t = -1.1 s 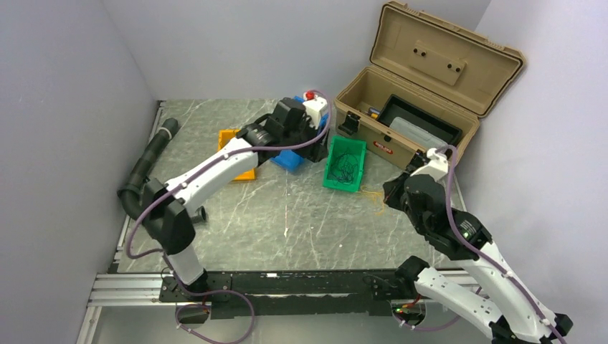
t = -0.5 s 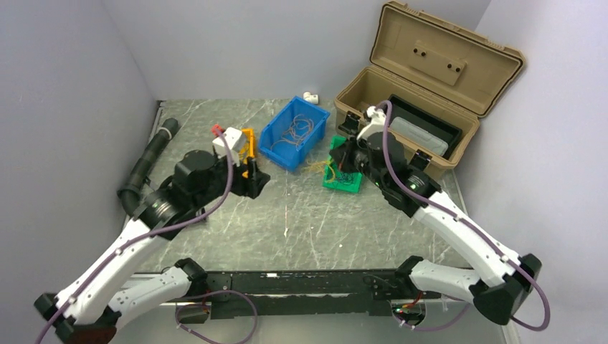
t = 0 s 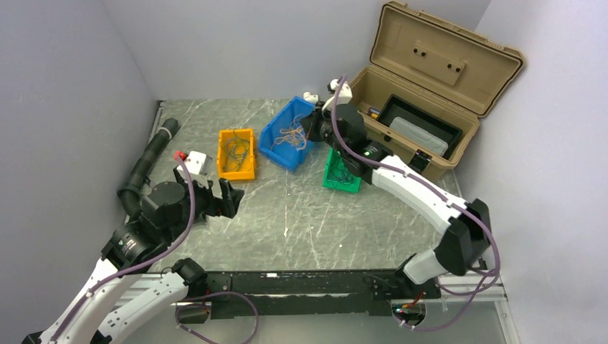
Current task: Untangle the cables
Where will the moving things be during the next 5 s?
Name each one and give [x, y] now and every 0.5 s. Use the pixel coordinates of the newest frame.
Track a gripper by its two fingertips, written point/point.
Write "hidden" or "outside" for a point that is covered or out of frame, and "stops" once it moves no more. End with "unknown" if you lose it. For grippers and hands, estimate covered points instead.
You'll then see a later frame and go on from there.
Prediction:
robot's left gripper: [214, 182]/[243, 190] [208, 185]/[238, 192] [216, 184]/[245, 192] [226, 186]/[254, 194] [231, 186]/[258, 194] [231, 186]/[258, 193] [231, 186]/[258, 194] [231, 186]/[258, 194] [230, 185]/[257, 193] [230, 193]/[256, 198] [214, 200]/[241, 200]
robot's right gripper: [302, 120]/[302, 120] [289, 101]/[304, 101] [320, 117]/[339, 119] [337, 165]/[354, 167] [332, 184]/[348, 187] [337, 183]/[340, 184] [339, 167]/[339, 168] [339, 169]/[340, 169] [341, 149]/[360, 152] [364, 166]/[391, 170] [384, 177]/[412, 183]

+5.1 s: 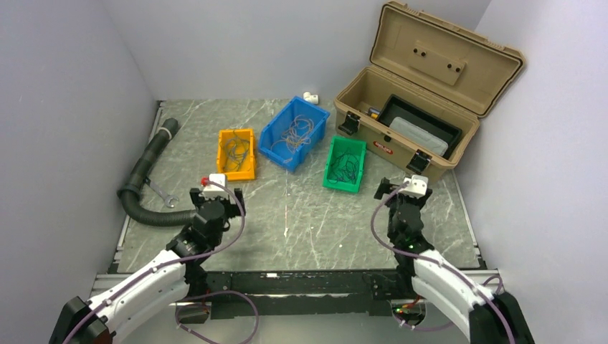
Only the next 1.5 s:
robot's left gripper: [210, 193]/[239, 193] [184, 188]/[212, 186] [187, 173]/[214, 174] [187, 167]/[215, 168]
robot's right gripper: [385, 177]/[413, 183] [398, 175]/[423, 182] [391, 166]/[418, 172] [391, 167]/[417, 173]

